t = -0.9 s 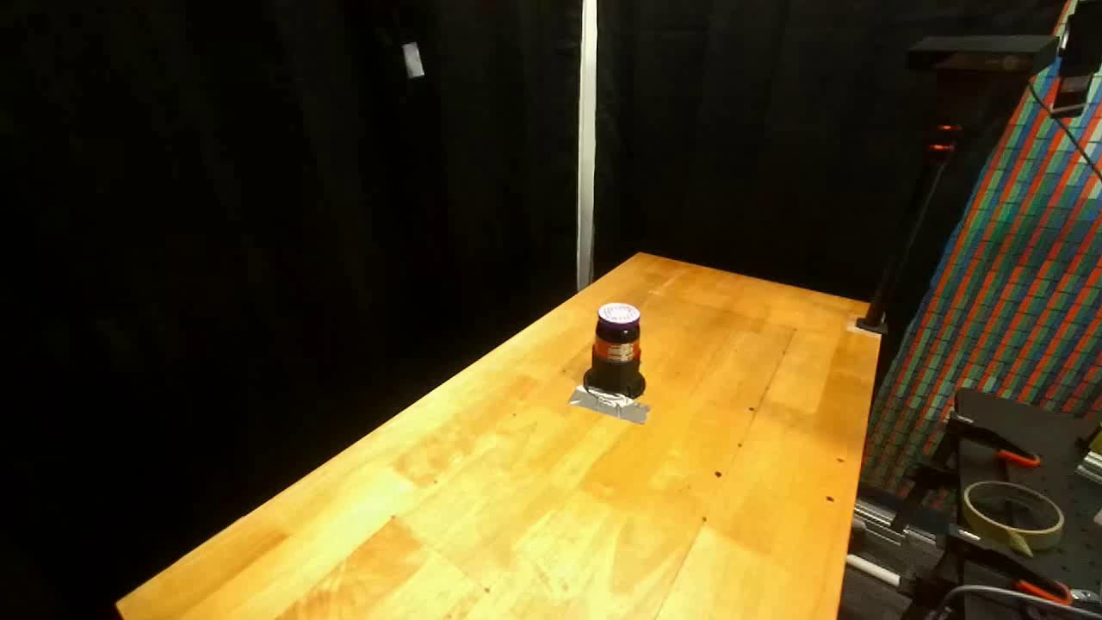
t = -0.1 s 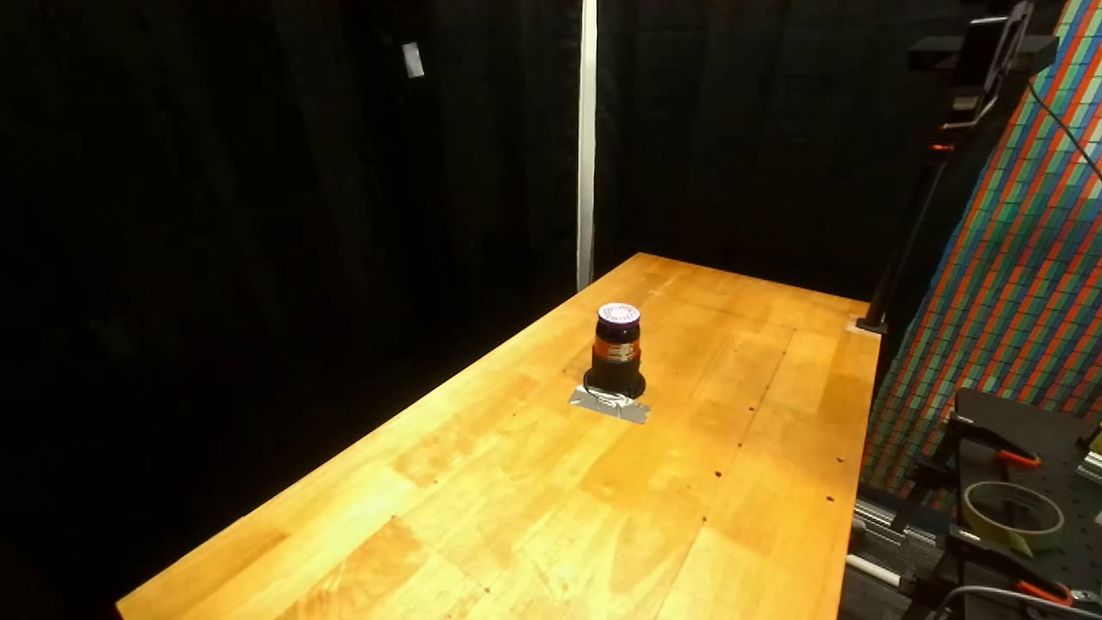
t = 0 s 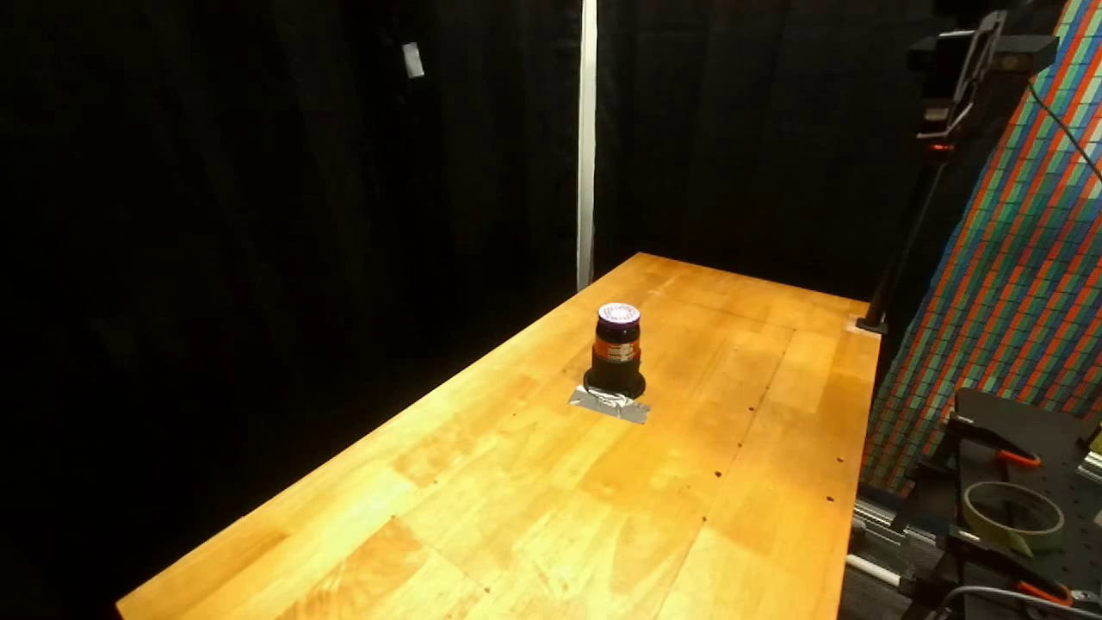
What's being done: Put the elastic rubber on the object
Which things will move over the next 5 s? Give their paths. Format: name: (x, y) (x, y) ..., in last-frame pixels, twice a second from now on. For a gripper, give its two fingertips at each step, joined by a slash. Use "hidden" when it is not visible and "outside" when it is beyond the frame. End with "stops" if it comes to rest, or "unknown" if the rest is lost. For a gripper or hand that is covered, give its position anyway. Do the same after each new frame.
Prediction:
thin rubber band: (938, 133) (779, 189) (670, 231) (643, 259) (617, 288) (605, 311) (614, 319) (624, 322) (627, 328) stops
gripper: (958, 116)/(937, 137) (792, 182)/(767, 203) (685, 223)/(658, 241) (638, 254)/(611, 272) (622, 282)/(595, 301) (618, 303)/(590, 322) (628, 318)/(600, 336) (645, 314)/(616, 332) (665, 327)/(634, 342) (666, 341)/(653, 348) (669, 338)/(666, 340)

